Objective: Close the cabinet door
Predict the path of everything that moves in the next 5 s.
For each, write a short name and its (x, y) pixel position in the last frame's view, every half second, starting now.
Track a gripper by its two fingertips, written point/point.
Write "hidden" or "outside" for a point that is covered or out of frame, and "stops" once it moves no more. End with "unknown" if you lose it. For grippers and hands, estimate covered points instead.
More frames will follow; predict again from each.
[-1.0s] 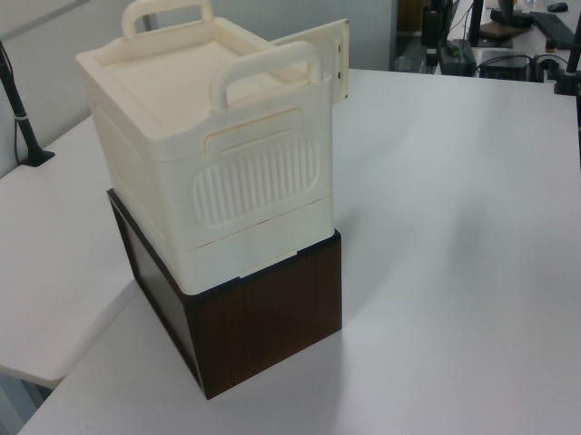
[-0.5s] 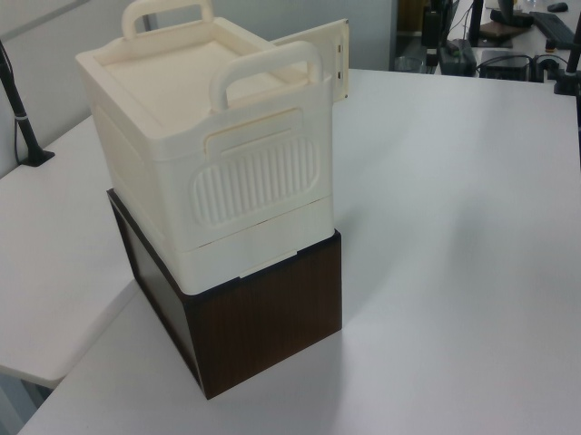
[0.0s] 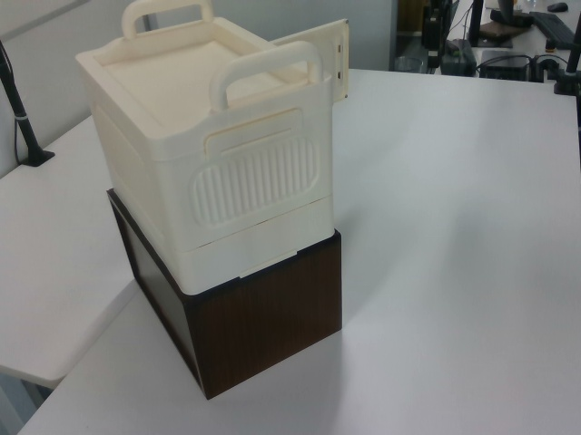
cream plastic cabinet door: (301, 74) (301, 74) (301, 74) (301, 74) (301, 74) (311, 81) (320, 99) hidden hidden hidden hidden
gripper: (440, 55)/(434, 68) (429, 65)/(429, 66) (380, 39)/(380, 39) (345, 1)/(345, 1) (326, 14)/(326, 14) (308, 39)/(308, 39) (326, 65)/(326, 66) (317, 72)/(317, 72) (318, 81)/(318, 81) (377, 93)/(377, 93) (417, 73)/(417, 73)

